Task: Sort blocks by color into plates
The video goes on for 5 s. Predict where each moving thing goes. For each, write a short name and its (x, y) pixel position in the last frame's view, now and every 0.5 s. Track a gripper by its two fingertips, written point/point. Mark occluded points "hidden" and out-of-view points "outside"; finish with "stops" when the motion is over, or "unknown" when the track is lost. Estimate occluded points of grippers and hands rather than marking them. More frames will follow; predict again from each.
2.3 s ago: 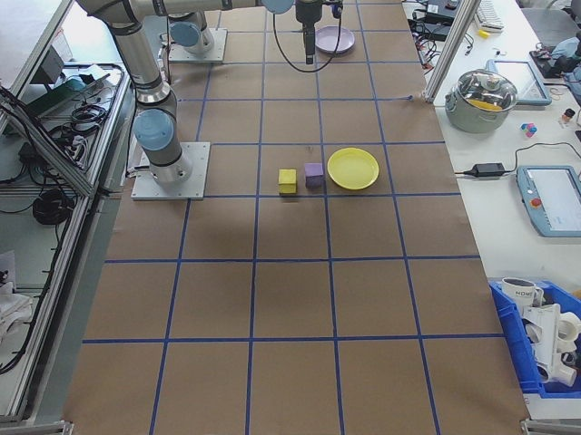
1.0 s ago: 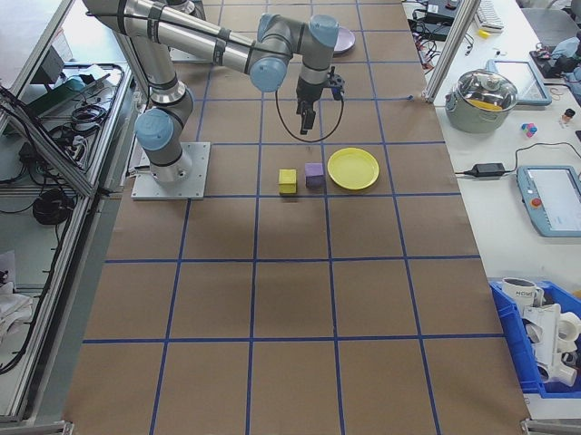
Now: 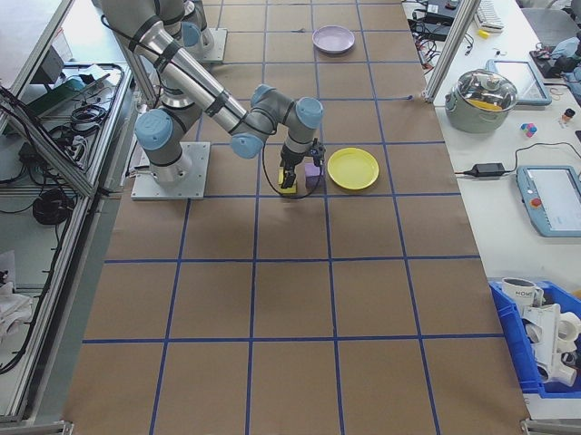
yellow block: (288, 181) (288, 182) (294, 177) (306, 168) (344, 155) (353, 162) (353, 164) stops
purple block: (314, 175) (314, 175) (314, 175) (314, 175) (314, 175) (314, 175) (314, 175) (314, 175) (314, 175) (314, 175) (311, 163)
left gripper: (286, 188)/(286, 172) (287, 188)/(287, 176) (294, 183)/(294, 173) (306, 173)/(306, 163) (345, 160)/(344, 150) (353, 167)/(352, 157) (350, 166)/(348, 153) (346, 164)/(342, 145) (331, 173)/(328, 152) (317, 182)/(316, 165) (311, 170)/(311, 157)

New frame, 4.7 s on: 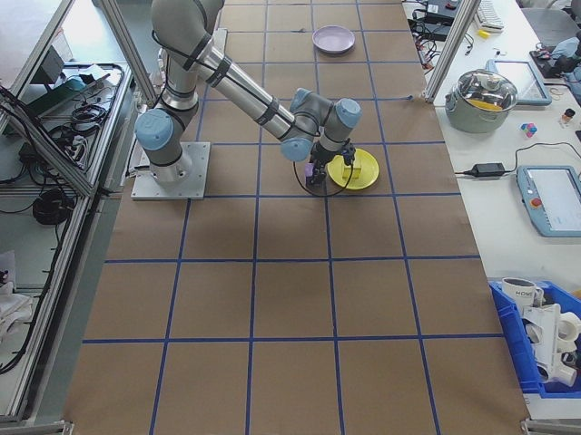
purple block: (314, 175) (310, 156) (305, 136) (300, 111) (295, 84) (292, 67) (294, 70) stops
left gripper: (314, 183)/(313, 169) (309, 162)/(309, 151) (303, 141)/(305, 132) (299, 116)/(300, 107) (294, 88)/(295, 80) (293, 73)/(293, 64) (300, 85)/(300, 71) (307, 95)/(305, 77) (309, 91)/(309, 75) (311, 87)/(311, 73) (308, 85)/(308, 74)
right gripper: outside outside outside outside outside outside outside outside outside (296, 49)/(289, 35) (297, 62)/(289, 48)

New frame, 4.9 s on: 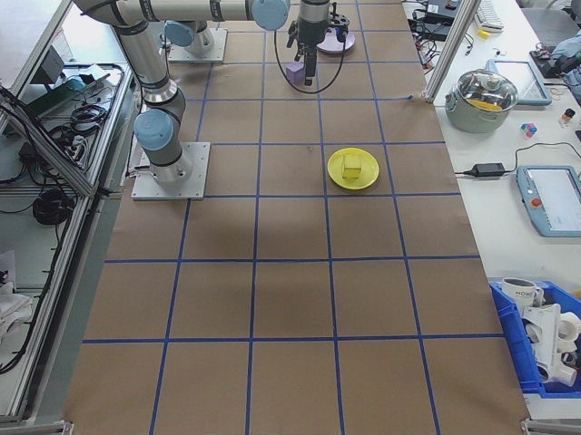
purple block: (296, 73) (296, 73) (296, 73) (296, 72) (304, 55) (322, 33) (332, 30) (333, 35) stops
right gripper: (297, 61)/(289, 47) (299, 67)/(291, 54) (300, 73)/(294, 61) (301, 76)/(297, 66) (307, 59)/(304, 50) (323, 36)/(321, 28) (333, 32)/(331, 25) (333, 33)/(331, 22) outside outside outside

